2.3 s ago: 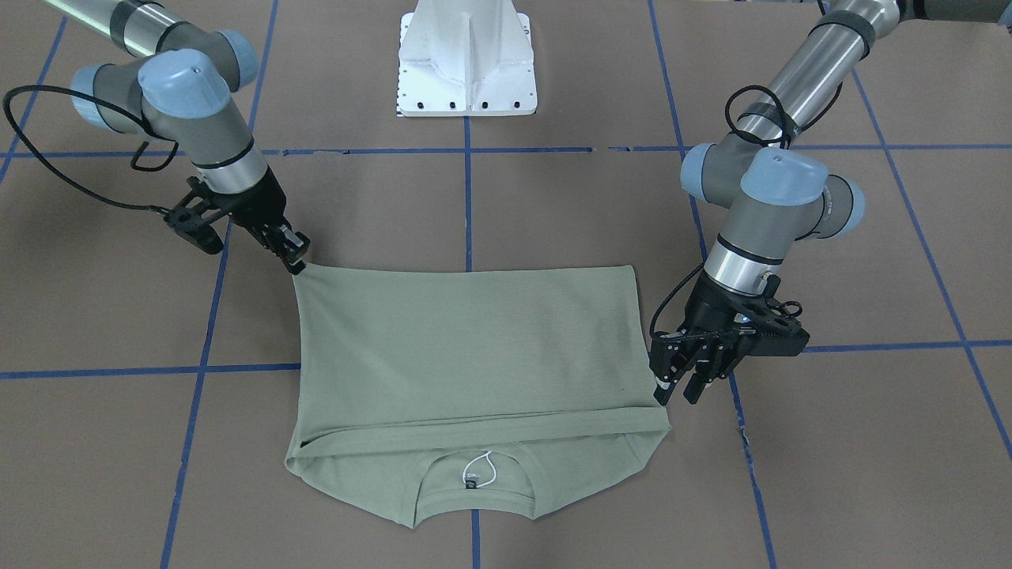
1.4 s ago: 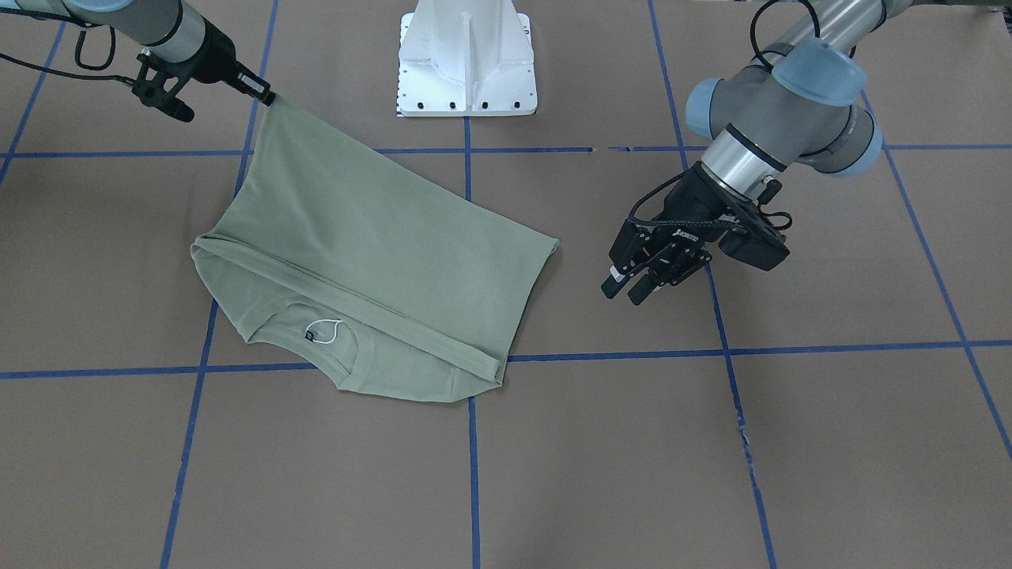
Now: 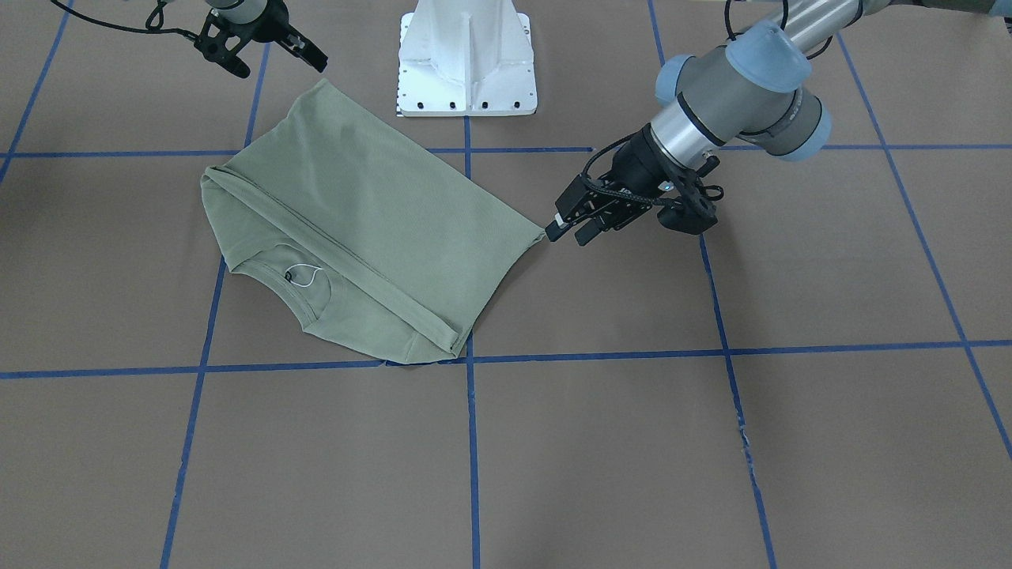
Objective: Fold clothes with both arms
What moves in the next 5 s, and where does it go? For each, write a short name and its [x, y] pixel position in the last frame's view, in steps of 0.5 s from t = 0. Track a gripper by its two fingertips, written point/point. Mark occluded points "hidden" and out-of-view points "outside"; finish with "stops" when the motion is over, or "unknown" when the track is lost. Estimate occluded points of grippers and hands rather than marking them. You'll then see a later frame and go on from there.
olive green T-shirt: [362, 237] [362, 237] [362, 237] [362, 237] [362, 237] [362, 237] [362, 237] [365, 239] [387, 253] [410, 271] [436, 304]
robot's left gripper: [575, 243]/[549, 238] [561, 235]/[533, 237] [557, 232]/[529, 236] [550, 227]/[523, 230] [546, 227]/[521, 229] [547, 230]/[523, 233] [545, 233]/[525, 235] [534, 234]/[533, 235] [544, 246]/[543, 246] [589, 336]/[587, 337] [598, 461]/[596, 462]
robot's right gripper: [323, 67]/[286, 42] [304, 156]/[275, 128] [292, 198]/[262, 170] stops

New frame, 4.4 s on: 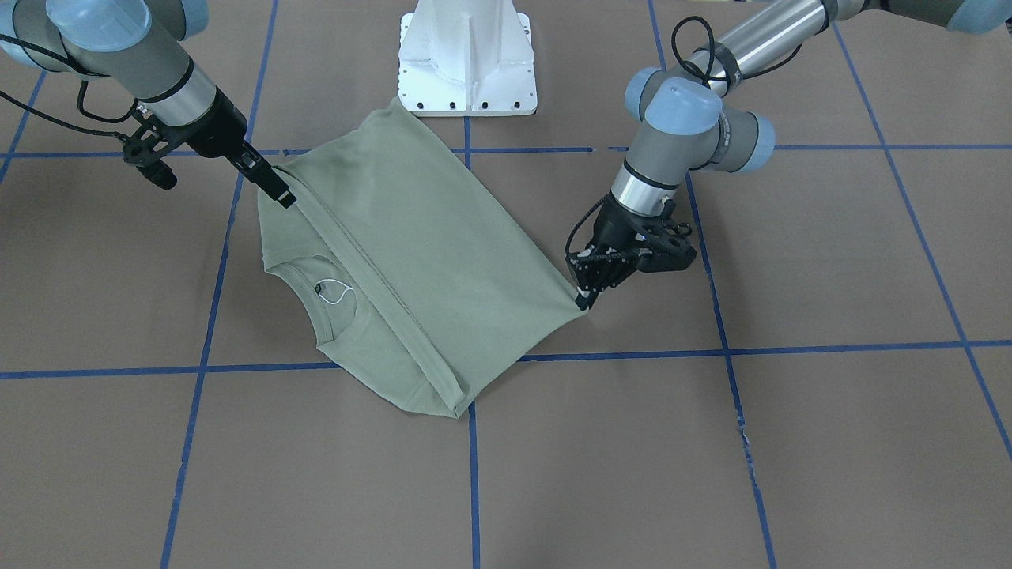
olive green T-shirt: [405, 264] [430, 297] [456, 330] [468, 346] stops
robot's left gripper: [581, 308]/[579, 309] [598, 446]/[596, 446] [596, 479]/[594, 480] [611, 430]/[587, 436] [622, 370]/[599, 372] [630, 367]/[607, 370] [636, 367]/[613, 370] [636, 367]/[613, 370] [635, 367]/[612, 369] [635, 366]/[612, 369] [630, 361]/[607, 363]
robot's right gripper: [291, 203]/[262, 175] [291, 204]/[262, 176] [307, 211]/[277, 184] [339, 224]/[302, 206] [387, 207]/[336, 203] [398, 197]/[344, 207] [406, 205]/[356, 219] [406, 209]/[358, 224] [406, 208]/[359, 223] [394, 213]/[346, 228] [335, 209]/[285, 226]

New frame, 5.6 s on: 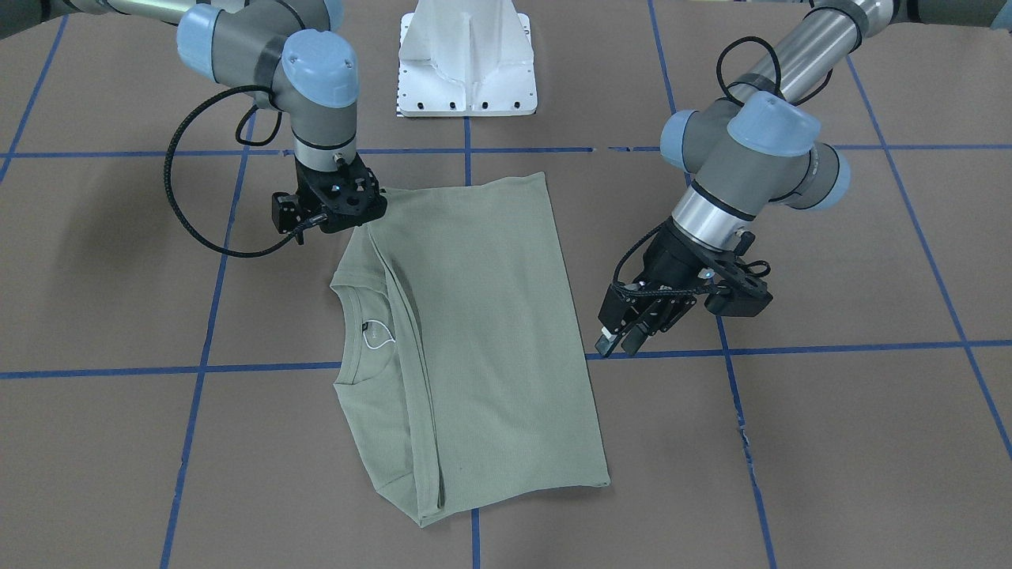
robot's left gripper: [625, 353]/[601, 354] [636, 337]/[613, 337] [638, 334]/[614, 334] [638, 333]/[614, 333] [636, 330]/[612, 329] [643, 324]/[619, 323] [636, 306]/[613, 302] [635, 305]/[612, 301] [646, 308]/[622, 305] stops
robot's right gripper: [356, 223]/[303, 241] [400, 260]/[348, 277] [405, 289]/[353, 306] [349, 319]/[293, 337] [341, 325]/[283, 345] [392, 350]/[332, 368] [412, 343]/[350, 351] [411, 291]/[356, 283] [403, 239]/[359, 223] [395, 229]/[359, 208] [389, 226]/[356, 206]

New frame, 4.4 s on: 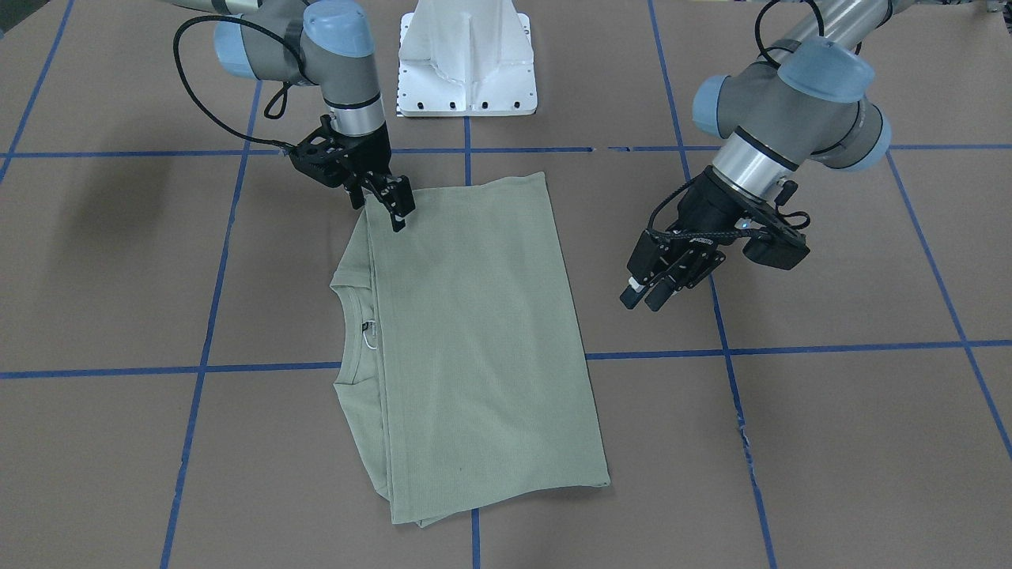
olive green T-shirt: [468, 346] [468, 346] [468, 346] [468, 346] [463, 335] [458, 323] stops
robot's left gripper: [648, 309]/[625, 306] [648, 309]/[625, 306] [647, 309]/[624, 306] [647, 309]/[624, 306] [647, 305]/[624, 303] [612, 246]/[592, 244] [568, 186]/[546, 188] [567, 171]/[542, 175] [560, 168]/[538, 172] [554, 163]/[534, 166] [552, 164]/[536, 167]
robot's right gripper: [399, 230]/[362, 209] [389, 227]/[356, 206] [384, 225]/[359, 209] [373, 217]/[372, 216] [376, 208]/[374, 206] [379, 177]/[377, 176] [381, 169]/[379, 168] stops

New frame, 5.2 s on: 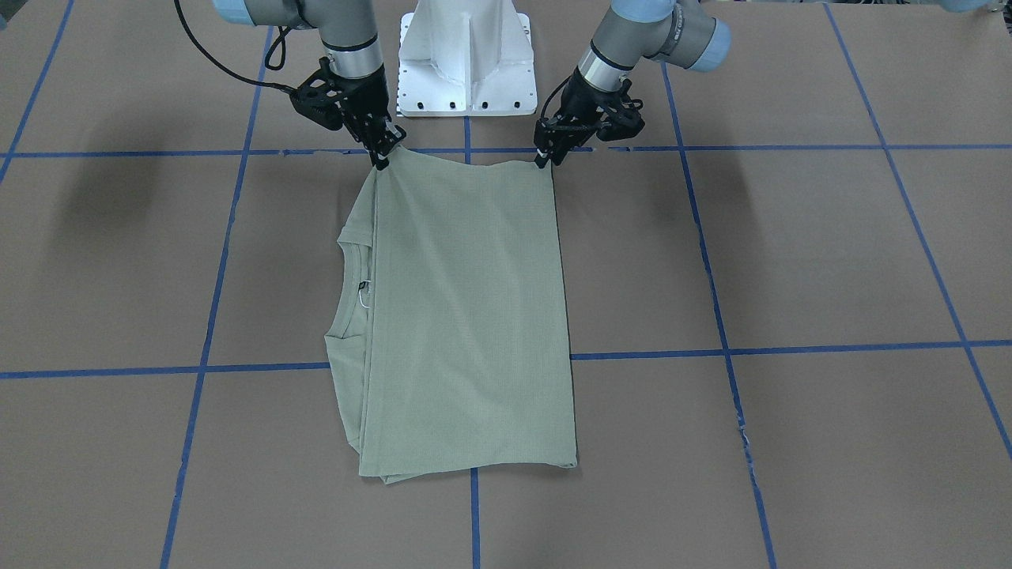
olive green T-shirt: [455, 318] [455, 313] [454, 307] [455, 278] [457, 249] [457, 251] [460, 277] [463, 303] [461, 310] stops
robot's left gripper: [552, 165]/[536, 167] [545, 167]/[543, 167] [539, 157]/[538, 157] [527, 106]/[527, 106] [520, 69]/[520, 69] [531, 107]/[530, 107] [551, 193]/[550, 193] [570, 261]/[569, 261] [580, 305]/[579, 305] [631, 391]/[617, 394] [659, 403]/[636, 406]
robot's right gripper: [382, 168]/[380, 167] [382, 168]/[380, 167] [386, 164]/[384, 163] [391, 141]/[389, 140] [379, 111]/[377, 110] [372, 144]/[370, 144] [357, 228]/[355, 227] [372, 308]/[370, 307] [377, 345]/[374, 344] [336, 411]/[307, 395] [273, 440]/[220, 419]

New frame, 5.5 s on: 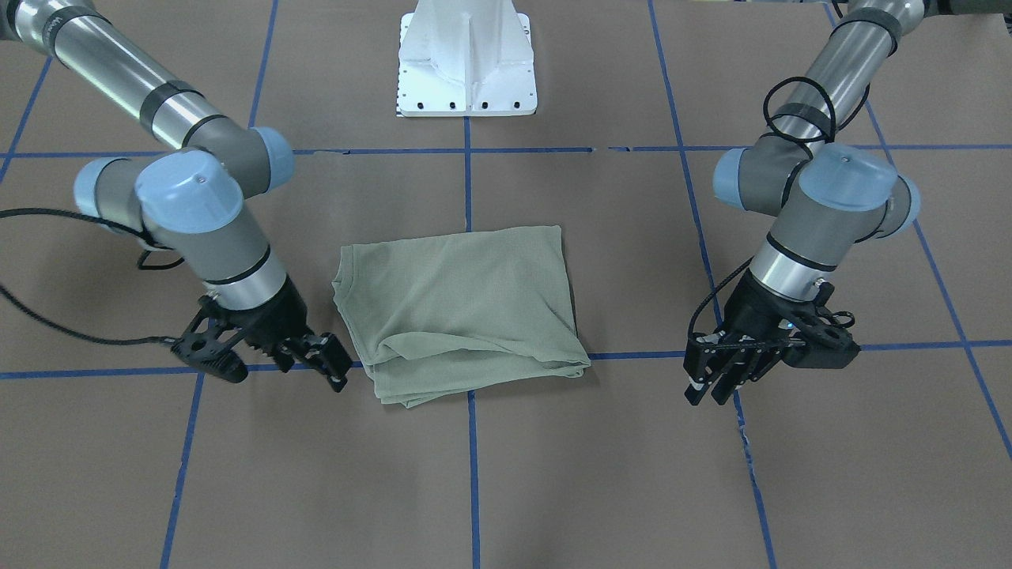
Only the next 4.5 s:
robot's left gripper: [713, 402]/[688, 402] [753, 410]/[728, 410] [757, 411]/[732, 411] [757, 410]/[731, 411] [782, 407]/[756, 406] [914, 396]/[885, 390] outside outside outside outside
robot's right gripper: [336, 389]/[287, 372] [404, 312]/[390, 309] [416, 324]/[416, 324] [392, 418]/[392, 418] [286, 467]/[286, 467] [46, 457]/[46, 457] outside outside outside outside

